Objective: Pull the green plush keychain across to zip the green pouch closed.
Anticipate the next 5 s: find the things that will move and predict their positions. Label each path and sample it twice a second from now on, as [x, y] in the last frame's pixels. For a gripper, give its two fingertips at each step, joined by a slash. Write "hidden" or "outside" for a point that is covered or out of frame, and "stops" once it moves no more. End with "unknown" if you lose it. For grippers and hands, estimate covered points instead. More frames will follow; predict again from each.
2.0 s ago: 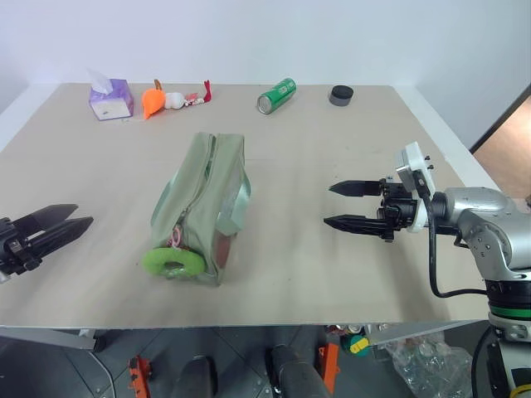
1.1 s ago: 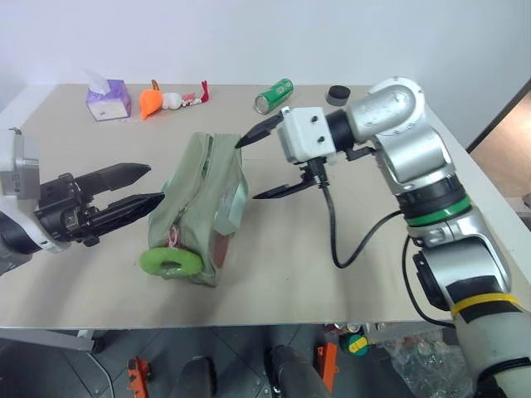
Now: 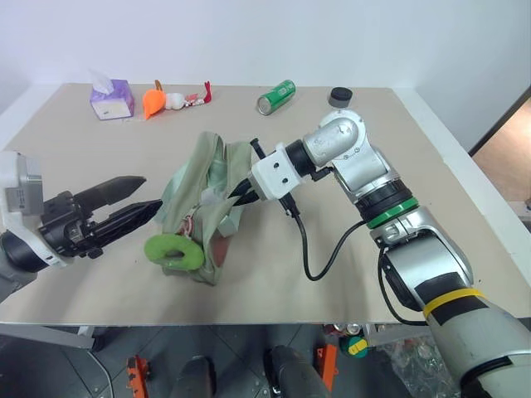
green zipper pouch: [205, 206] [206, 199] [256, 181] [275, 176] [256, 182] [237, 199] stops
green plush ring keychain: [174, 251] [173, 233] [200, 189] [202, 153] [183, 153] [155, 182] stops
left gripper: [146, 179]/[163, 201] [142, 174]/[159, 196] [152, 174]/[169, 196] [154, 176]/[172, 197] [149, 172]/[168, 194] [149, 172]/[168, 194] [169, 176]/[185, 200] [189, 180]/[202, 207] [197, 182]/[209, 209] [161, 163]/[177, 182] [127, 154]/[141, 164]
right gripper: [227, 197]/[231, 205] [232, 183]/[235, 192] [272, 141]/[270, 154] [284, 135]/[277, 149] [248, 164]/[242, 175] [218, 155]/[209, 172] [260, 166]/[255, 192] [303, 177]/[301, 212] [305, 180]/[301, 208] [305, 184]/[296, 199] [305, 186]/[295, 198]

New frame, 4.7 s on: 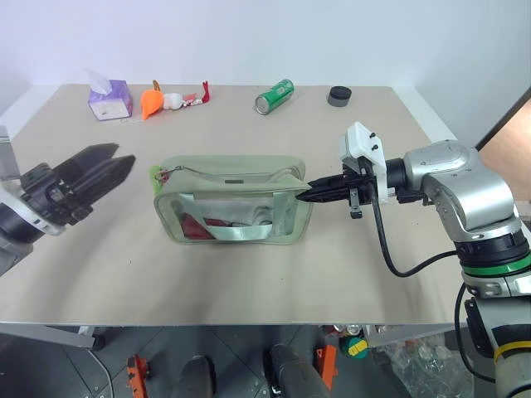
green plush ring keychain: [158, 182] [158, 182] [158, 183] [161, 178] [179, 155] [199, 151] [208, 164] [208, 166] [207, 166] [208, 164] [209, 159]
left gripper: [119, 145]/[135, 157] [132, 161]/[144, 169] [145, 176]/[154, 182] [157, 177]/[163, 182] [175, 147]/[179, 153] [196, 139]/[200, 146] [186, 133]/[201, 148] [156, 161]/[178, 182] [154, 189]/[170, 206] [163, 192]/[173, 201] [165, 190]/[172, 194]

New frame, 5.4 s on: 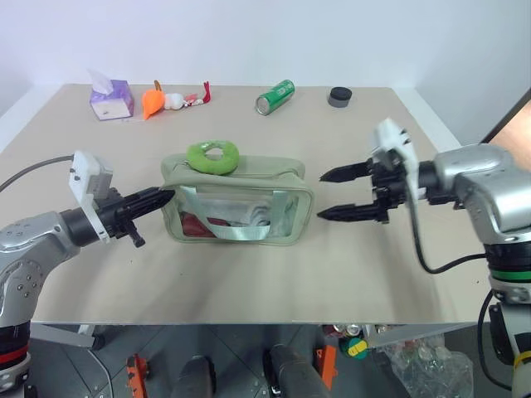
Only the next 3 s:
green zipper pouch: [237, 199] [240, 199] [243, 199] [243, 199] [245, 199] [250, 199] [255, 198]
left gripper: [169, 189]/[175, 192] [172, 188]/[179, 192] [175, 188]/[182, 192] [176, 188]/[182, 192] [178, 188]/[184, 191] [184, 188]/[190, 191] [190, 187]/[196, 191]
right gripper: [319, 178]/[316, 215] [286, 117]/[273, 143] [241, 123]/[225, 142] [234, 139]/[223, 153] [251, 153]/[244, 161] [293, 184]/[289, 191] [335, 214]/[334, 221]

